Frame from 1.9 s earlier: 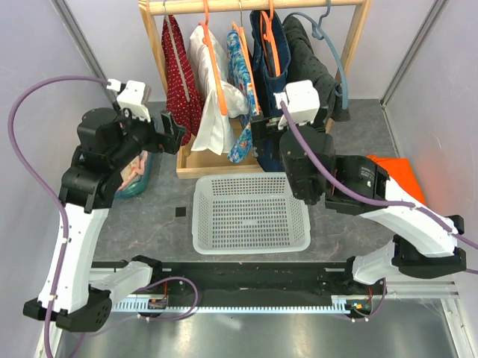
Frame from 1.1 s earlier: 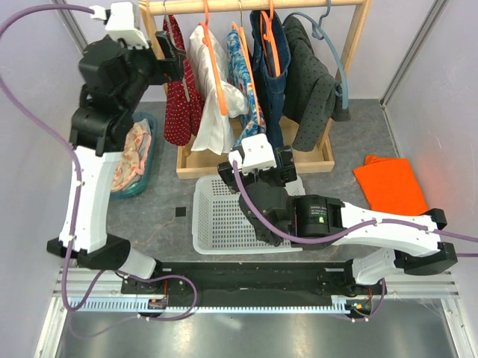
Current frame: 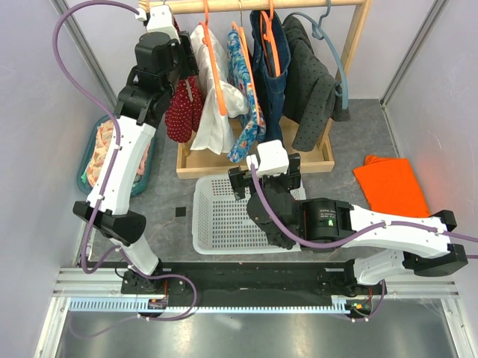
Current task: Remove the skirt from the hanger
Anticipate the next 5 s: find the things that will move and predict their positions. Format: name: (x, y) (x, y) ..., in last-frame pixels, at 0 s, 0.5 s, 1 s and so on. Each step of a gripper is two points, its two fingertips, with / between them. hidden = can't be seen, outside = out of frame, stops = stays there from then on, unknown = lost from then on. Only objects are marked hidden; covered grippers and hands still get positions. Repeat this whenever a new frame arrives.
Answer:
red polka-dot skirt: (183, 84) (181, 80) (179, 77) (175, 95) (168, 140) (178, 151) (189, 162) (196, 175) (203, 193) (211, 207) (287, 274)
grey hanger: (180, 52) (175, 51) (170, 49) (164, 69) (157, 119) (168, 129) (178, 139) (181, 144) (181, 148) (181, 151) (174, 158)
white skirt: (215, 93) (213, 94) (212, 94) (214, 94) (214, 93) (211, 89) (208, 85) (207, 85) (208, 86) (209, 88) (209, 84)
robot's left gripper: (173, 59)/(192, 56) (176, 57)/(178, 57) (171, 55)/(171, 55) (162, 77)/(162, 77) (149, 145)/(149, 145) (163, 164)/(163, 164) (166, 164)/(166, 164) (166, 165)/(166, 165) (171, 172)/(171, 172) (168, 169)/(168, 169) (166, 169)/(166, 169)
robot's right gripper: (241, 167)/(277, 158) (242, 169)/(278, 161) (241, 172)/(277, 163) (240, 172)/(276, 164) (220, 174)/(254, 165) (180, 210)/(205, 192) (162, 231)/(182, 208) (164, 213)/(164, 213) (214, 239)/(214, 239) (241, 250)/(241, 250) (287, 216)/(287, 216)

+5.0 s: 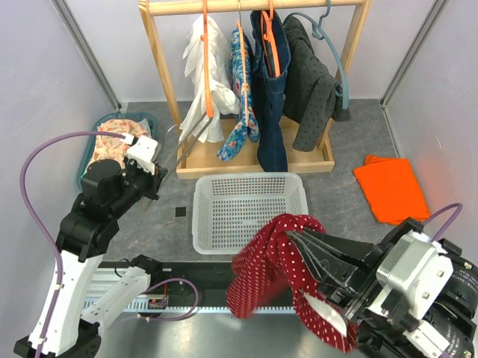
red polka-dot skirt: (288, 276) (280, 215) (270, 203) (233, 179) (225, 195) (237, 204) stops
grey hanger: (174, 158) (183, 164) (174, 166) (146, 140) (146, 126) (151, 114) (164, 74) (168, 53) (170, 47) (170, 49) (170, 52)
white skirt: (209, 84) (212, 96) (207, 87) (205, 88) (209, 87) (211, 93) stops
orange plastic hanger: (207, 63) (217, 63) (217, 62) (218, 61) (216, 62) stops
robot's left gripper: (166, 169)/(166, 169) (165, 177)/(165, 177) (157, 193)/(157, 193) (129, 163)/(129, 163) (135, 138)/(135, 138) (143, 126)/(143, 126) (160, 81)/(160, 81) (162, 59)/(162, 59) (165, 56)/(165, 56) (137, 58)/(172, 61) (146, 42)/(183, 46)
robot's right gripper: (287, 216)/(287, 216) (315, 161)/(315, 161) (280, 127)/(280, 127) (236, 108)/(236, 108) (235, 159)/(235, 159) (268, 190)/(268, 190) (256, 206)/(279, 198) (243, 212)/(270, 203) (245, 209)/(273, 202) (247, 205)/(276, 198) (246, 203)/(275, 197)

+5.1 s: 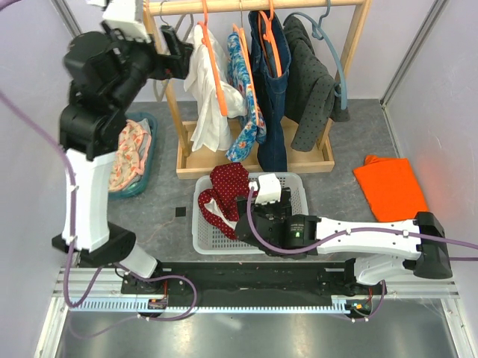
white skirt: (211, 91) (213, 91) (211, 87) (208, 84) (194, 94) (198, 132) (203, 131) (207, 137) (211, 163) (242, 253) (240, 234)
orange plastic hanger: (214, 63) (214, 63) (209, 63) (206, 58) (177, 72) (183, 110) (184, 113) (187, 118) (200, 123) (192, 116) (191, 96)
robot's left gripper: (156, 41)/(192, 46) (200, 57)/(232, 61) (209, 66)/(219, 67) (208, 63)/(210, 63) (176, 75)/(179, 76) (178, 118)/(181, 119) (177, 124)/(180, 125) (180, 127)/(182, 128) (191, 133)/(194, 134) (183, 124)/(185, 124) (180, 104)/(183, 105)
robot's right gripper: (245, 204)/(275, 198) (238, 213)/(266, 205) (239, 209)/(268, 202) (239, 207)/(269, 201) (229, 197)/(260, 190) (208, 174)/(243, 165) (182, 183)/(209, 166) (205, 157)/(205, 157) (222, 196)/(222, 196) (270, 184)/(270, 184) (298, 160)/(298, 160)

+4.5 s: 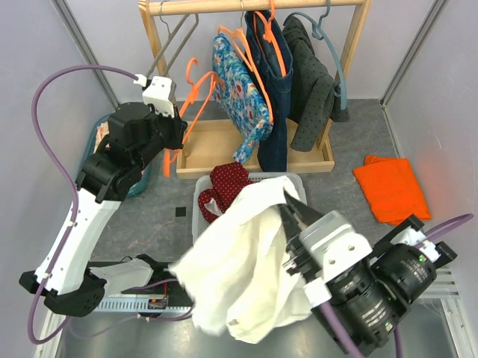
white skirt: (245, 263) (239, 231) (233, 200) (234, 192) (238, 195) (239, 204) (236, 213) (236, 214) (238, 217) (241, 220) (239, 216)
orange plastic hanger: (190, 116) (191, 94) (191, 73) (192, 65) (193, 63) (196, 62) (196, 61) (195, 62) (192, 57) (194, 58) (202, 60)
robot's left gripper: (183, 123)/(185, 123) (180, 103)/(183, 103) (187, 76)/(190, 76) (187, 70)/(190, 70) (190, 68)/(192, 69) (193, 68)/(196, 68) (193, 67)/(195, 68) (192, 69)/(195, 69) (190, 63)/(193, 63) (189, 61)/(192, 62) (164, 60)/(197, 62)
robot's right gripper: (274, 181)/(274, 181) (302, 153)/(302, 153) (256, 133)/(256, 133) (248, 151)/(248, 151) (255, 225)/(255, 225) (245, 246)/(268, 238) (226, 201)/(254, 189) (235, 195)/(258, 181) (243, 219)/(246, 218) (250, 234)/(253, 233) (245, 231)/(251, 229)

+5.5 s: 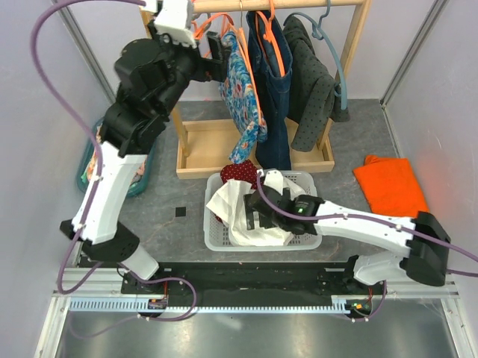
orange plastic hanger: (199, 55) (191, 56) (194, 57) (199, 58) (194, 57) (192, 57) (189, 58) (188, 58) (189, 59) (186, 59) (191, 58)
blue floral skirt: (243, 95) (243, 95) (244, 95) (233, 84) (236, 88) (228, 81) (221, 80) (216, 85) (212, 103) (209, 109) (210, 116)
light orange hanger with metal hook: (246, 70) (246, 70) (247, 70) (236, 66) (237, 66) (231, 62) (219, 63) (204, 67) (205, 82) (196, 86) (194, 90)
robot's left gripper: (195, 40)/(230, 48) (232, 55)/(264, 63) (231, 58)/(260, 65) (238, 72)/(248, 75) (228, 70)/(244, 75) (230, 68)/(233, 69) (220, 63)/(221, 63) (204, 65)/(205, 66) (205, 89)/(205, 89) (188, 102)/(188, 103) (180, 109)/(181, 109)
robot's right gripper: (249, 220)/(275, 215) (241, 215)/(265, 206) (239, 191)/(259, 180) (244, 189)/(265, 178) (245, 188)/(268, 177) (249, 185)/(271, 175) (249, 190)/(271, 181) (250, 191)/(272, 182) (249, 190)/(273, 181) (237, 170)/(259, 162) (205, 159)/(224, 152)

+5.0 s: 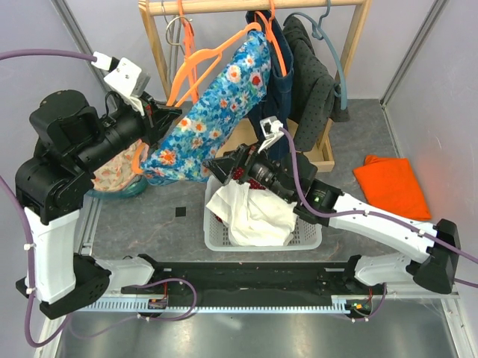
orange plastic hanger: (190, 58) (192, 58) (193, 58) (194, 61) (190, 57) (187, 60) (184, 61) (182, 61) stops
blue floral skirt: (210, 116) (209, 120) (210, 124) (228, 133) (270, 141) (280, 187) (267, 154) (264, 165) (258, 177) (248, 186) (243, 189)
light orange hanger with metal hook: (194, 89) (196, 94) (198, 97) (214, 100) (207, 88) (199, 88) (181, 119) (189, 137) (198, 103) (205, 65) (199, 68)
robot's left gripper: (180, 108)/(181, 109) (182, 116)/(182, 116) (182, 118)/(183, 118) (201, 117)/(201, 117) (199, 96)/(199, 96) (195, 94)/(196, 94) (173, 127)/(174, 127) (185, 146)/(185, 147) (187, 105)/(188, 105) (192, 72)/(192, 72) (198, 97)/(198, 97)
robot's right gripper: (205, 161)/(224, 153) (200, 144)/(215, 140) (204, 137)/(214, 133) (224, 138)/(224, 138) (307, 123)/(307, 123) (269, 129)/(269, 129) (267, 128)/(267, 128) (259, 133)/(259, 133) (248, 147)/(248, 147) (240, 168)/(240, 168) (236, 176)/(236, 176)

